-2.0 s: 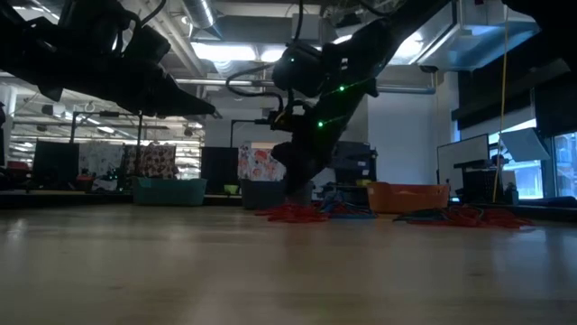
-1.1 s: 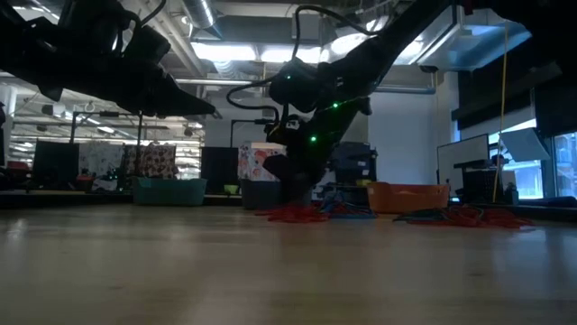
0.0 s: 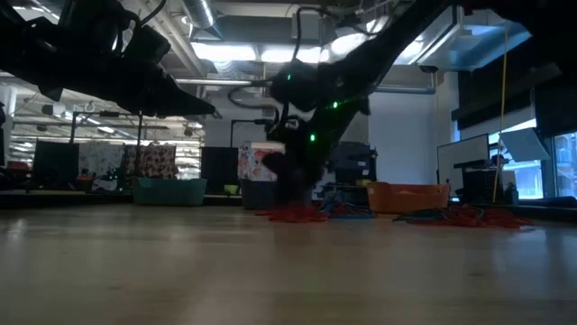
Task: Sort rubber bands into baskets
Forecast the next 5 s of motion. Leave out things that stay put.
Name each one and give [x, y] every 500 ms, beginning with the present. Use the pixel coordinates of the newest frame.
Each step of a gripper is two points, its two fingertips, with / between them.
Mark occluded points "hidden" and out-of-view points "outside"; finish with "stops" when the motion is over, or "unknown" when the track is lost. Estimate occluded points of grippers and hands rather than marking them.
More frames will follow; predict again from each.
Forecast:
bunch of red rubber bands: [285, 212] [285, 210] [283, 203] [277, 195] [270, 204] [264, 209] stops
red rubber band: [288, 208] [288, 205] [284, 196] [278, 186] [275, 201] stops
robot's right gripper: [275, 206]/[283, 204] [279, 214]/[281, 213] [276, 182]/[277, 181] [264, 167]/[265, 167] [269, 173]/[270, 173] [273, 182]/[279, 180] [279, 204]/[283, 198] [279, 201]/[279, 200] [285, 204]/[287, 202] [289, 210]/[292, 205] [289, 202]/[290, 202]

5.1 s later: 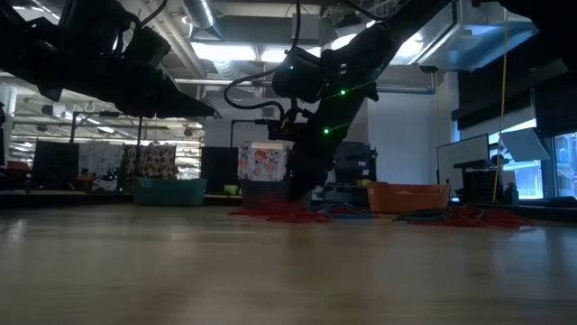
red rubber band: [278, 202] [280, 181] [283, 159] [285, 157] [287, 173] hidden hidden hidden hidden hidden hidden
robot's right gripper: [291, 201]/[291, 200] [286, 145]/[286, 145] [287, 130]/[287, 130] [280, 132]/[280, 132] [289, 160]/[295, 158] [286, 187]/[289, 186] [285, 208]/[289, 202] [286, 204]/[286, 204] [288, 182]/[288, 182] [282, 198]/[284, 196] [287, 213]/[289, 211]

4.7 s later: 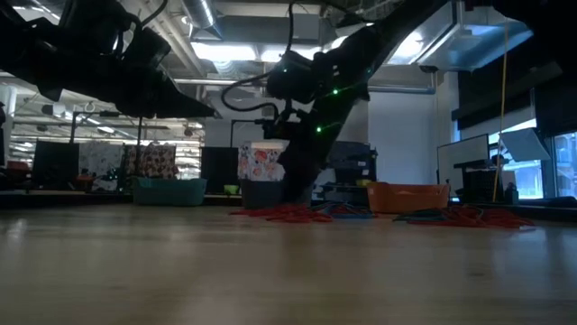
red rubber band: [289, 209] [291, 209] [295, 177] [288, 151] [280, 161] hidden hidden hidden hidden hidden hidden
robot's right gripper: [284, 205]/[287, 201] [288, 210]/[288, 210] [291, 178]/[291, 178] [284, 131]/[284, 131] [275, 137]/[275, 137] [282, 160]/[286, 157] [291, 177]/[293, 172] [297, 207]/[290, 194] [294, 205]/[286, 194] [287, 199]/[286, 197] [281, 157]/[281, 157]

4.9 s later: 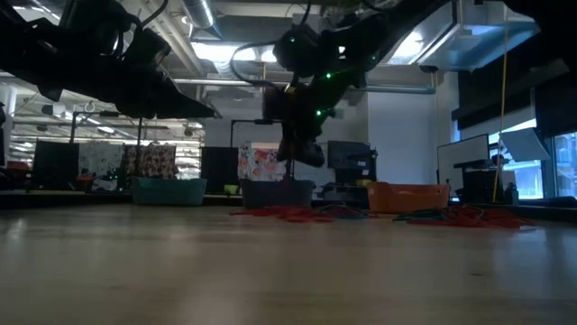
bunch of red rubber bands: [266, 211] [266, 211] [266, 211] [266, 211] [266, 211] [266, 211] [268, 202] [267, 173] [271, 141] [272, 140] [271, 155]
red rubber band: [278, 212] [278, 212] [278, 212] [278, 212] [278, 212] [278, 212] [279, 206] [276, 192] [275, 182] [270, 198] [267, 211]
robot's right gripper: [280, 159]/[280, 159] [287, 162]/[289, 160] [260, 157]/[266, 151] [253, 179]/[259, 175] [249, 212]/[255, 206] [253, 218]/[255, 217] [256, 209]/[256, 209] [259, 142]/[259, 142] [273, 118]/[273, 118] [269, 99]/[269, 99] [276, 145]/[276, 145]

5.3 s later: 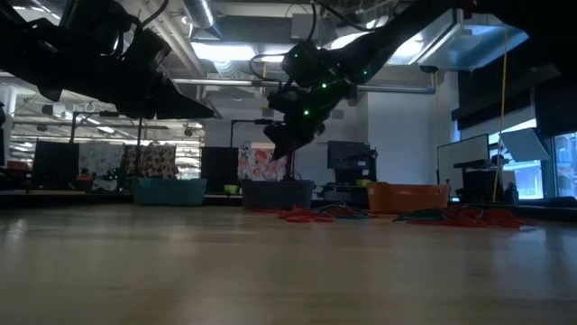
red rubber band: [267, 211] [267, 211] [267, 211] [267, 211] [267, 211] [271, 180] [288, 152] [288, 162] [284, 177] [281, 189] [281, 189]
robot's right gripper: [275, 158]/[278, 157] [276, 170]/[283, 167] [271, 209]/[277, 203] [272, 213]/[275, 212] [269, 212]/[269, 212] [265, 158]/[266, 158] [280, 122]/[280, 122] [285, 135]/[287, 134] [299, 144]/[302, 144] [294, 185]/[295, 182] [288, 197]/[289, 192]

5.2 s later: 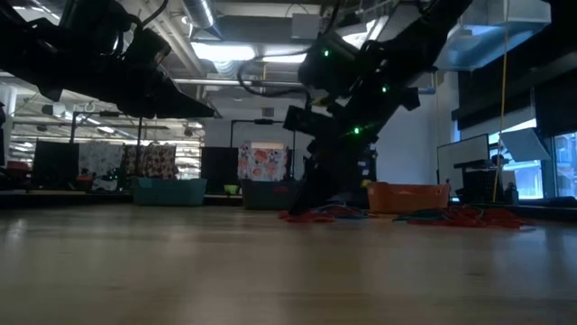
red rubber band: [297, 215] [293, 210] [294, 180] [293, 166] [291, 154] [288, 148] [287, 177] [279, 194] stops
robot's right gripper: [292, 214]/[293, 208] [294, 210]/[294, 209] [290, 153]/[290, 153] [284, 113]/[284, 113] [289, 118]/[290, 118] [289, 106]/[289, 106] [291, 134]/[293, 134] [283, 155]/[288, 150] [282, 194]/[281, 181] [287, 192]/[285, 183] [286, 189]/[286, 189]

